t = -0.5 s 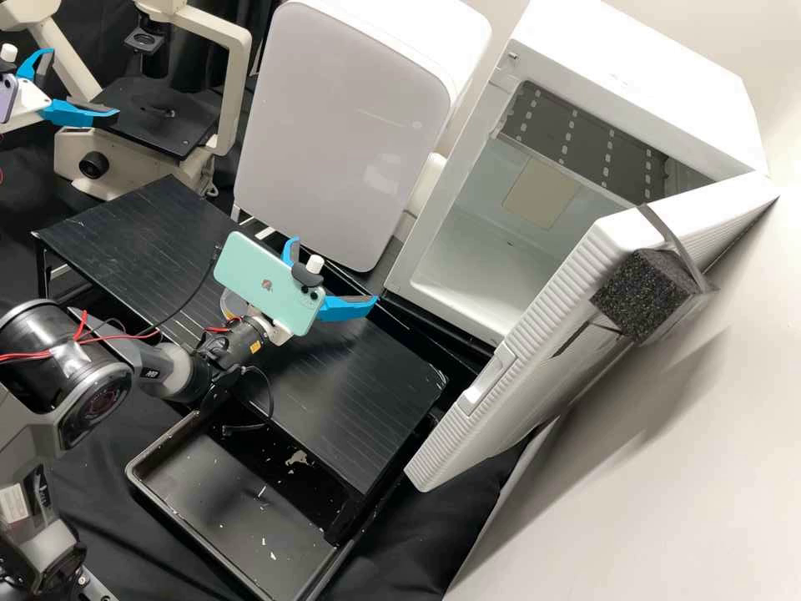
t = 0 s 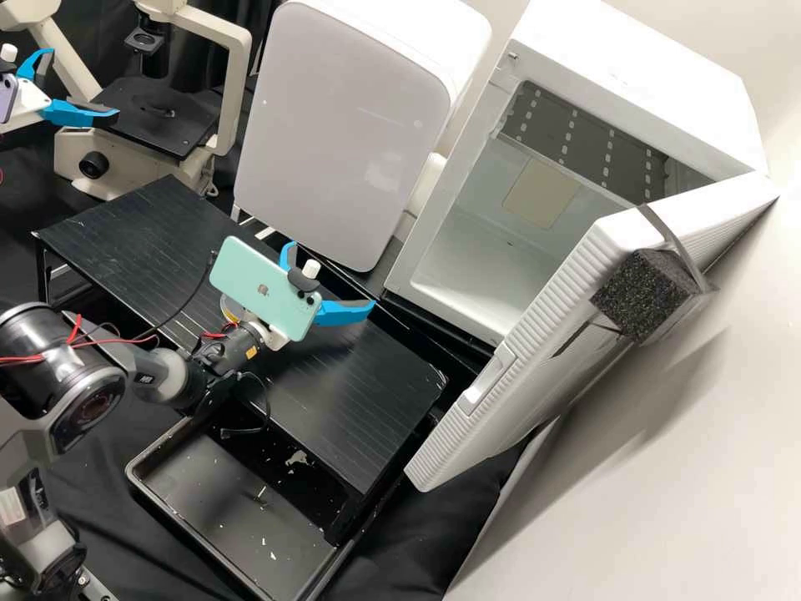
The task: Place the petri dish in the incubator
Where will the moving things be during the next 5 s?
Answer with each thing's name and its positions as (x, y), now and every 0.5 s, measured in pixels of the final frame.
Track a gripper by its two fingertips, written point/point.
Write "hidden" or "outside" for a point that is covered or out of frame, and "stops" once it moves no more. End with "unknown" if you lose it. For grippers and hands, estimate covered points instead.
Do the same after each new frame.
clear petri dish: (254, 302) (254, 302) (254, 302) (254, 302) (254, 302) (254, 302) (253, 301) (251, 299) (272, 303) (352, 323) (429, 318)
robot's right gripper: (372, 307)/(294, 247) (326, 296)/(231, 235) (297, 316)/(203, 261) (290, 322)/(198, 272) (301, 329)/(210, 277) (302, 328)/(211, 277) (287, 315)/(224, 281) (284, 311)/(219, 279) (285, 312)/(220, 279) (367, 339)/(311, 294) (465, 352)/(417, 298)

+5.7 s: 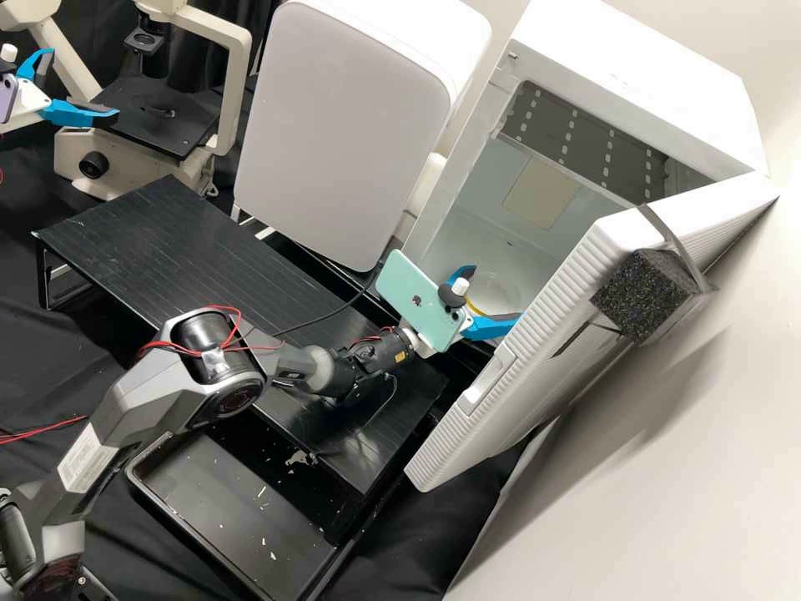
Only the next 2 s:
robot's right gripper: (518, 316)/(472, 270) (536, 321)/(493, 271) (534, 316)/(490, 267) (536, 324)/(470, 257) (530, 338)/(464, 268)

